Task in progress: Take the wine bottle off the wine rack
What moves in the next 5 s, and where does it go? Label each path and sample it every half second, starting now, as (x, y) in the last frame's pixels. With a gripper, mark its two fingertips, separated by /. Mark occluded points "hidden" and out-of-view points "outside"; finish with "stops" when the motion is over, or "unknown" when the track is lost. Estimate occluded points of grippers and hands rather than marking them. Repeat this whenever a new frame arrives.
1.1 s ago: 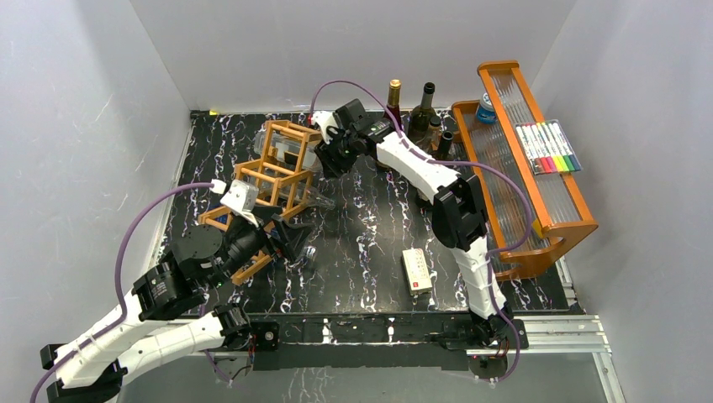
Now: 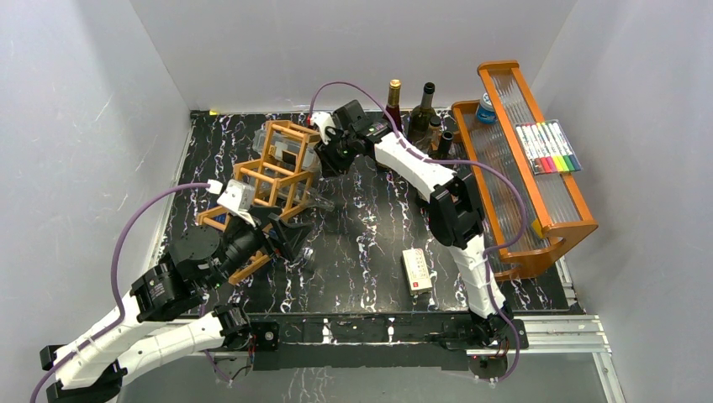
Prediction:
clear glass bottle: (292, 150) (305, 158) (324, 168) (343, 181) (349, 198) (355, 215) (359, 228) (360, 230) (360, 234) (362, 243) (364, 246)
robot's left gripper: (283, 209)/(314, 223) (283, 209)/(314, 223) (283, 208)/(314, 222) (292, 207)/(323, 222) (313, 206)/(344, 226) (356, 211)/(370, 248) (382, 219)/(385, 257) (384, 226)/(387, 256) (377, 231)/(382, 256) (367, 228)/(379, 250) (368, 217)/(383, 235)
robot's right gripper: (325, 175)/(330, 168) (333, 180)/(338, 173) (349, 192)/(356, 185) (372, 208)/(379, 201) (393, 230)/(401, 223) (400, 246)/(408, 240) (399, 250)/(407, 244) (398, 251)/(406, 245) (388, 245)/(403, 233) (379, 219)/(403, 205) (369, 209)/(383, 203)

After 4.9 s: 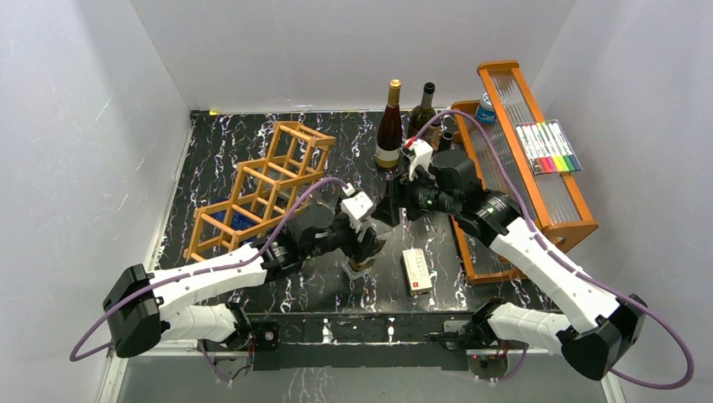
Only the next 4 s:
clear glass bottle: (364, 246) (366, 243) (380, 224) (388, 182) (396, 162) stops
robot's left gripper: (367, 222)/(381, 241) (366, 219)/(382, 236) (344, 201)/(372, 224) (316, 202)/(347, 222) (303, 205)/(335, 222) (301, 206)/(333, 223) (301, 206)/(333, 223) (297, 201)/(330, 219) (278, 191)/(313, 207)
robot's right gripper: (372, 212)/(392, 202) (371, 206)/(379, 201) (380, 191)/(390, 186) (385, 155)/(396, 151) (395, 135)/(405, 132) (395, 131)/(405, 129) (385, 122)/(414, 117) (369, 159)/(395, 149) (307, 255)/(325, 244)

